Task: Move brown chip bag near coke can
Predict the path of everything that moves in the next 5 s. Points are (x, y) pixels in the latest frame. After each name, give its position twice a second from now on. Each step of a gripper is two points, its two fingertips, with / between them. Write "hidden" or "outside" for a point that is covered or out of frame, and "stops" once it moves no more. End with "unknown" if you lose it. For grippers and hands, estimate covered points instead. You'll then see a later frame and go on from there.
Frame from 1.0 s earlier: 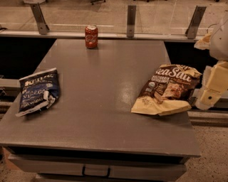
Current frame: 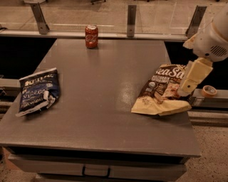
brown chip bag: (167, 91) (167, 91) (167, 91) (167, 90) (170, 87) (174, 79) (183, 63) (172, 59) (162, 55) (142, 42) (134, 43)
robot gripper with yellow fingers: (182, 93)/(184, 45) (168, 92)/(177, 54) (162, 91)/(173, 63) (161, 87)/(170, 68) (163, 80)/(167, 73) (168, 70)/(171, 66) (178, 52)/(180, 47) (168, 47)/(171, 43) (159, 43)/(161, 39) (143, 31)/(145, 28) (134, 32)/(136, 29)

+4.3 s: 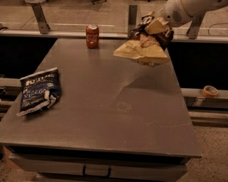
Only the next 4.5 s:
brown chip bag: (145, 42) (137, 42) (128, 43) (118, 43) (109, 41) (104, 41) (103, 44) stops
robot gripper with yellow fingers: (145, 31)/(147, 27) (137, 32)/(139, 28) (129, 33)/(130, 30) (119, 33)/(121, 30) (111, 32)/(112, 29) (106, 32)/(108, 29) (99, 36)/(106, 26) (99, 38)/(108, 26) (111, 33)/(120, 23) (140, 16)/(148, 7)

